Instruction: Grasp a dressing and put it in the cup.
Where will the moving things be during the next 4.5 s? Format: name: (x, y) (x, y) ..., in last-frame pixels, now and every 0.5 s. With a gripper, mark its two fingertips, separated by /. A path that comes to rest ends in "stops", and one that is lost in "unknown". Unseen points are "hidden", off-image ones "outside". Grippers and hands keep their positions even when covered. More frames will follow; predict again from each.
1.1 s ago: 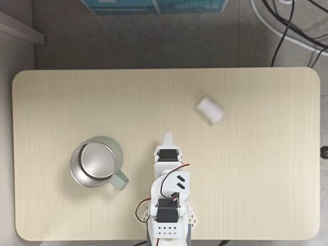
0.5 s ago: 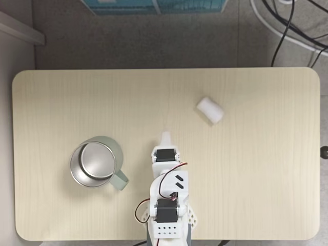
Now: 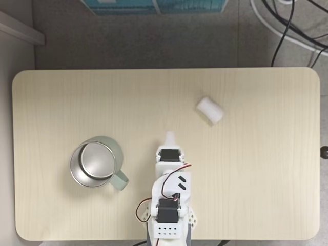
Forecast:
white gauze roll: (210, 110) (210, 110) (210, 110) (210, 110) (210, 112) (180, 125) (128, 146) (97, 162) stops
white robot gripper: (170, 131)/(170, 134) (214, 117)/(212, 121) (214, 108)/(207, 121) (213, 104)/(207, 117) (213, 106)/(207, 119) (180, 120)/(178, 131) (124, 142)/(130, 151) (89, 158)/(101, 166) (84, 163)/(101, 171) (80, 162)/(101, 171)

